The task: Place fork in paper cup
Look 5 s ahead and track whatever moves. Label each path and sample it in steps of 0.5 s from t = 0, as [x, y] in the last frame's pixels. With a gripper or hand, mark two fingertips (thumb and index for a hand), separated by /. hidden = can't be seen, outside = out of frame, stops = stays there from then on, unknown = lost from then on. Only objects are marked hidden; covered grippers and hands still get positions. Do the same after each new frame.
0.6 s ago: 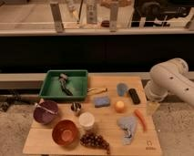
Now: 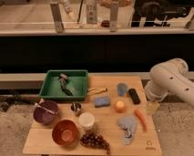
robot's right gripper: [149, 112]/[144, 90] [149, 112]/[144, 90] [149, 112]/[143, 90] [146, 114]/[140, 92] [141, 112]/[134, 92] [138, 112]/[131, 92] [134, 112]/[127, 92] [129, 112]/[122, 93] [129, 113]/[122, 94] [128, 111]/[122, 93] [117, 114]/[107, 95]

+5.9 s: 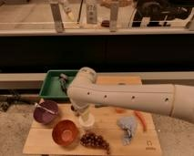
human hand on the left: [106, 3]/[101, 5] [106, 3]/[101, 5] [106, 3]/[101, 5] [106, 3]/[101, 5] [106, 3]/[101, 5] [106, 3]/[101, 5] [106, 3]/[101, 5] [106, 3]/[101, 5] [105, 3]/[100, 5] [106, 5]/[102, 5] [108, 17]/[103, 19]
human hand on the right: [122, 3]/[119, 6] [122, 3]/[119, 6] [122, 3]/[119, 6] [122, 3]/[119, 6] [122, 3]/[119, 6] [122, 3]/[119, 6] [122, 3]/[119, 6] [122, 3]/[119, 6] [121, 3]/[117, 6] [119, 4]/[115, 7] [115, 2]/[112, 5]
robot's right gripper: [79, 118]/[65, 99] [53, 118]/[37, 97] [28, 112]/[14, 89] [31, 102]/[21, 81] [51, 99]/[45, 80] [51, 103]/[44, 85] [50, 105]/[42, 88] [50, 106]/[43, 89] [50, 107]/[43, 90] [50, 107]/[43, 91] [46, 109]/[39, 94]

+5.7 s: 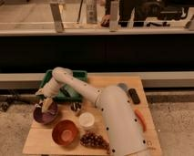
human hand on the left: [107, 23]/[102, 24] [97, 21]/[91, 22] [92, 24]/[84, 26] [91, 23]/[84, 24] [91, 20]/[86, 20] [91, 16]/[87, 16] [92, 14]/[89, 13] [94, 14]/[90, 13] [95, 13]/[92, 13] [97, 13]/[93, 13] [98, 12]/[95, 13]
robot's right gripper: [42, 110]/[35, 95] [41, 110]/[34, 94] [39, 111]/[31, 95] [37, 111]/[29, 98] [34, 107]/[32, 103] [33, 105]/[32, 104] [34, 105]/[30, 98] [32, 99]/[31, 98] [33, 99]/[30, 94] [34, 99]/[30, 92] [36, 98]/[31, 90]

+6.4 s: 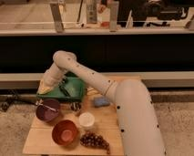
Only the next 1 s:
human hand on the left: [102, 11]/[99, 12] [105, 5]/[101, 5] [106, 4]/[102, 4]
human hand on the right: [112, 2]/[109, 5] [115, 3]/[112, 6] [118, 3]/[114, 6]
robot's right gripper: [41, 95]/[39, 90] [43, 101]/[36, 89] [43, 104]/[35, 88]

